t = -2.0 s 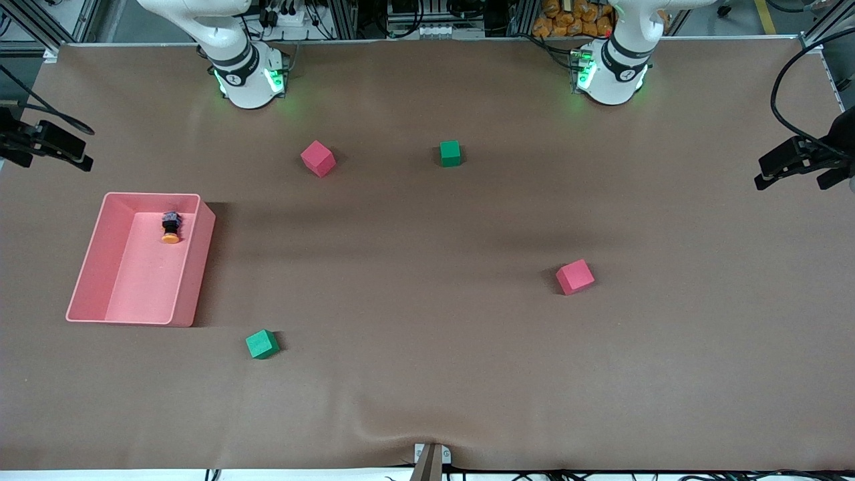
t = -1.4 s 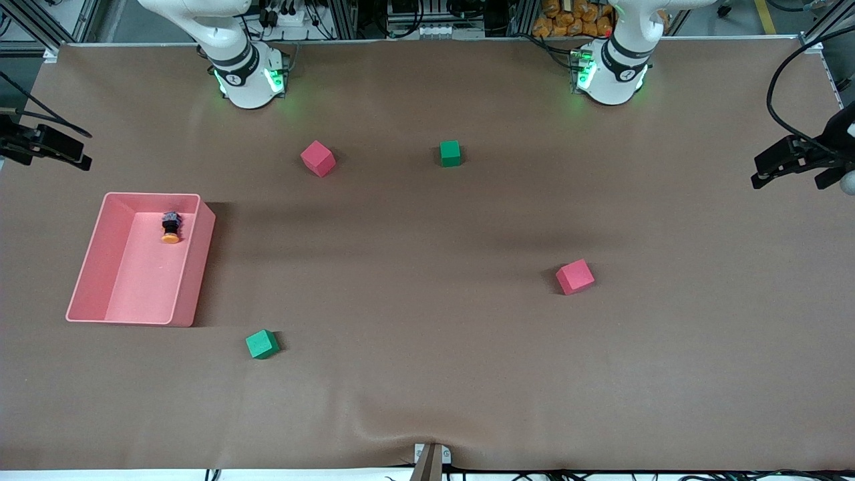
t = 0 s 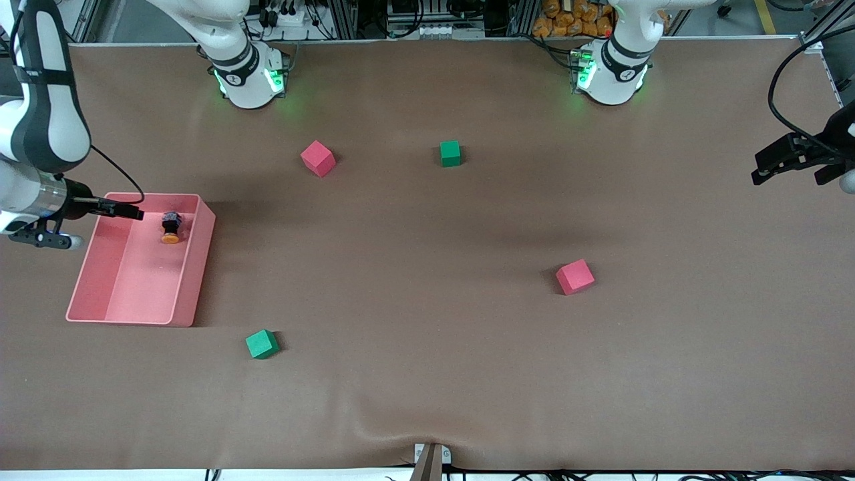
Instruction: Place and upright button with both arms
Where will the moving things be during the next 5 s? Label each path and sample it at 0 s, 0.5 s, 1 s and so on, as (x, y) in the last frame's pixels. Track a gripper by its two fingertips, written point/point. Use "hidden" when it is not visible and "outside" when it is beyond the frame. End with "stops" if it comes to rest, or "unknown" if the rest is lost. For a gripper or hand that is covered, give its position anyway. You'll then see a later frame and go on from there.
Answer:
robot's right gripper: (103, 209)/(139, 215) (106, 214)/(142, 217) (104, 221)/(139, 222) (128, 231)/(161, 232) (143, 230)/(175, 232) (155, 232)/(186, 234) (156, 228)/(187, 231) (152, 225)/(182, 229) (157, 225)/(187, 229) (162, 226)/(185, 229) (168, 227)/(180, 229)

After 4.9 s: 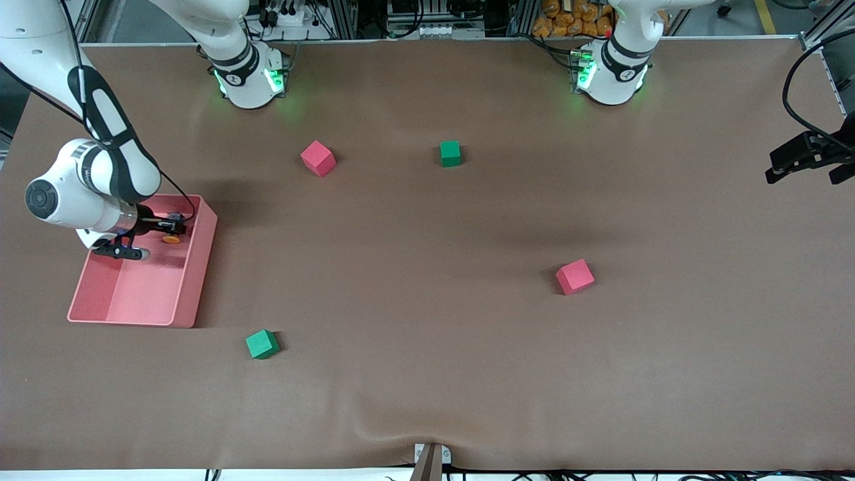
black push button with orange cap: (172, 228) (162, 232) (138, 235) (181, 250) (240, 262) (339, 248) hidden (429, 240) (429, 246) stops
robot's left gripper: (771, 179)/(830, 179) (770, 180)/(830, 179) (770, 180)/(830, 179) (770, 180)/(829, 179) (768, 180)/(827, 180) (765, 182)/(824, 182) (762, 183)/(821, 183) (759, 185)/(817, 186) (756, 186)/(814, 187) (752, 188)/(809, 189) (749, 189)/(807, 190)
robot's right gripper: (168, 227)/(181, 229) (160, 233)/(173, 234) (135, 236)/(149, 236) (146, 255)/(163, 251) (231, 272)/(248, 266) (324, 273)/(339, 263) (390, 248)/(402, 237) (414, 244)/(427, 236) (408, 250)/(423, 247) (422, 250)/(437, 250) (424, 253)/(438, 254)

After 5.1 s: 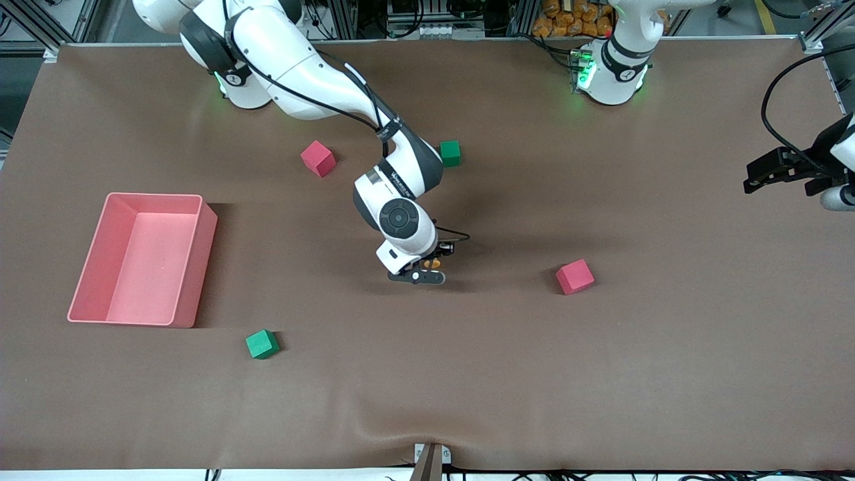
robot's left gripper: (748, 189)/(805, 190) (746, 189)/(804, 190) (746, 189)/(804, 191) (734, 189)/(791, 192) (676, 206)/(728, 213) (612, 220)/(660, 227) (530, 222)/(574, 227) (459, 232)/(499, 230) (434, 244)/(470, 240) (417, 249)/(452, 244) (413, 246)/(445, 243)
robot's right gripper: (423, 253)/(438, 253) (418, 253)/(440, 254) (402, 250)/(437, 253) (349, 258)/(387, 265) (300, 263)/(338, 264) (251, 238)/(290, 232) (177, 214)/(213, 202) (125, 181)/(159, 165) (75, 151)/(111, 138) (22, 147)/(69, 141) (8, 154)/(65, 154)

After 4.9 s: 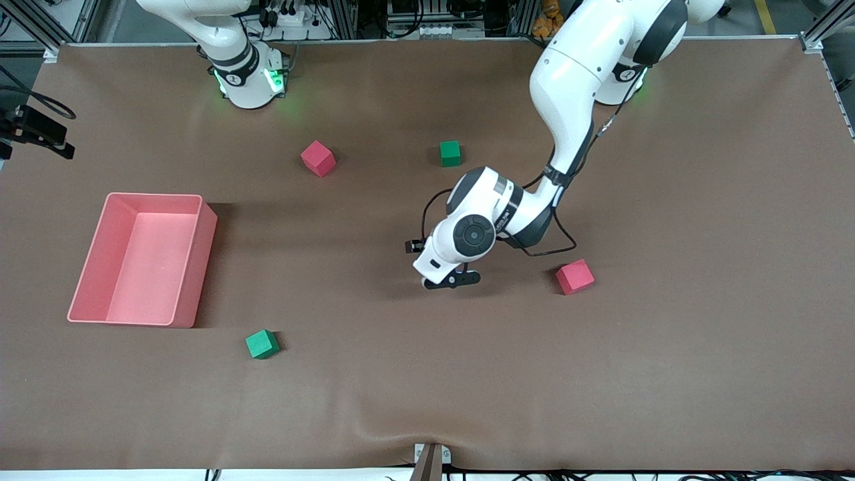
robot's left gripper: (415, 248)/(448, 244) (416, 250)/(447, 247) (417, 257)/(444, 254) (417, 256)/(444, 254) (418, 256)/(442, 253) (418, 256)/(441, 252) (420, 256)/(438, 252) (421, 256)/(436, 253) (419, 261)/(435, 258) (429, 269)/(446, 265) (428, 274)/(444, 266)

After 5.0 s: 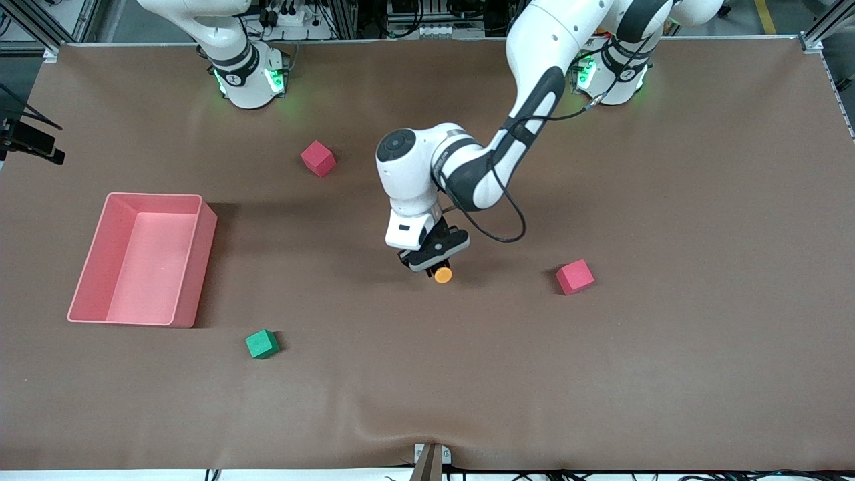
black push button with orange cap: (440, 270) (446, 269) (451, 262) (456, 255) (459, 246) (458, 239) stops
robot's left gripper: (428, 274)/(444, 266) (434, 275)/(448, 264) (450, 266)/(463, 255) (453, 262)/(464, 251) (452, 250)/(463, 238) (455, 248)/(466, 236) (446, 248)/(465, 230) (439, 247)/(464, 223) (430, 224)/(455, 199) (415, 204)/(444, 178) (452, 236)/(489, 208)
robot's right gripper: (7, 155)/(61, 159) (11, 156)/(65, 160) (14, 158)/(68, 160) (14, 158)/(68, 161) (14, 159)/(68, 162) (15, 159)/(68, 162) (23, 159)/(77, 162) outside/(55, 149) (8, 138)/(62, 147) (16, 142)/(71, 145) (19, 145)/(74, 147)

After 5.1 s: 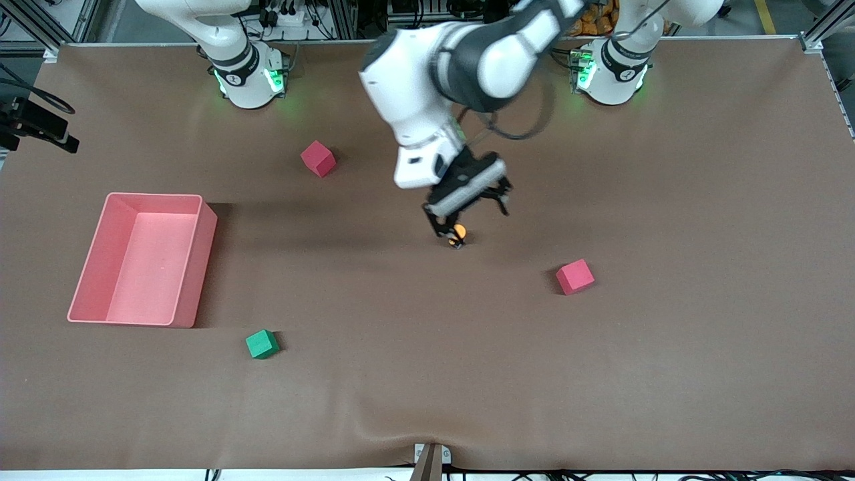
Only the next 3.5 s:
robot's left gripper: (463, 242)/(502, 215) (540, 277)/(588, 255) (642, 287)/(694, 272) (658, 241)/(711, 227) (743, 192)/(802, 185) (761, 132)/(821, 126) (777, 151)/(837, 148) (779, 164)/(839, 161)

